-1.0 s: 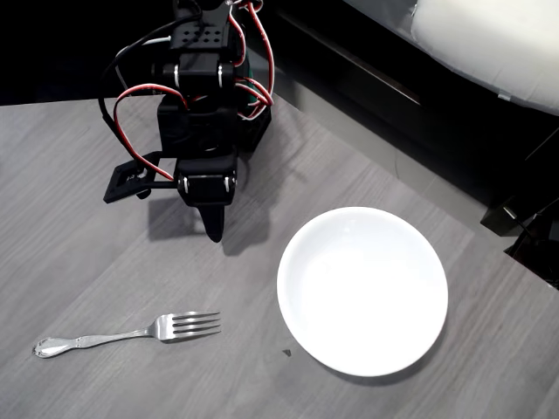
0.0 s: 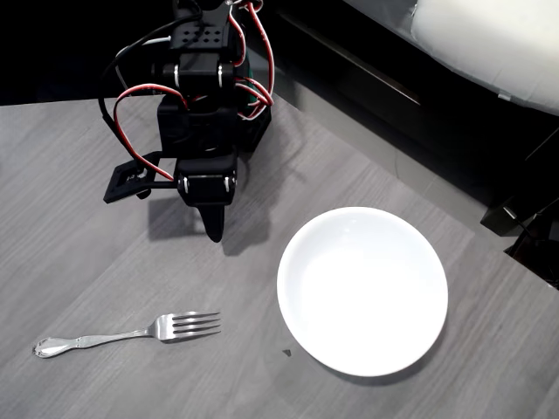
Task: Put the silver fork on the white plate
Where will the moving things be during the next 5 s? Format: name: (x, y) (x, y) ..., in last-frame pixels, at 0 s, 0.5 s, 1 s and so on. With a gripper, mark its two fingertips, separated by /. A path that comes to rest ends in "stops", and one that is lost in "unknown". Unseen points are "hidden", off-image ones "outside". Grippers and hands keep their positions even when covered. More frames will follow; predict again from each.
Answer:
silver fork: (128, 335) (128, 335) (128, 335) (128, 335) (128, 335) (128, 335) (128, 335) (128, 334) (122, 332) (179, 311) (260, 293)
gripper: (216, 239)/(216, 239) (216, 239)/(216, 239) (216, 239)/(216, 239) (199, 241)/(199, 241) (155, 282)/(154, 292) (161, 304)/(161, 341) (164, 317)/(166, 355) (171, 317)/(172, 332) (170, 317)/(171, 330) (173, 304)/(175, 318) (351, 227)/(360, 238)

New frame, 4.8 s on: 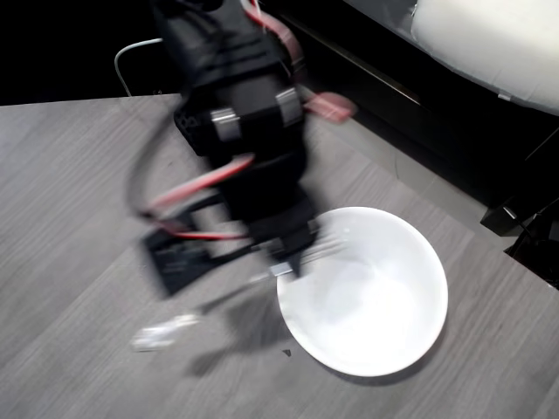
silver fork: (239, 291) (291, 297) (330, 305) (315, 316) (301, 328) (302, 335) (318, 336) stops
white plate: (362, 292) (356, 304) (350, 314) (347, 315) (344, 316) (352, 315) (367, 313) stops
gripper: (278, 260)/(285, 272) (365, 242)/(374, 252) (360, 269)/(368, 280) (348, 263)/(356, 274) (326, 302)/(332, 314) (357, 309)/(365, 321) (352, 299)/(374, 331) (345, 292)/(379, 344) (264, 247)/(264, 251) (234, 253)/(234, 253) (234, 242)/(234, 242)

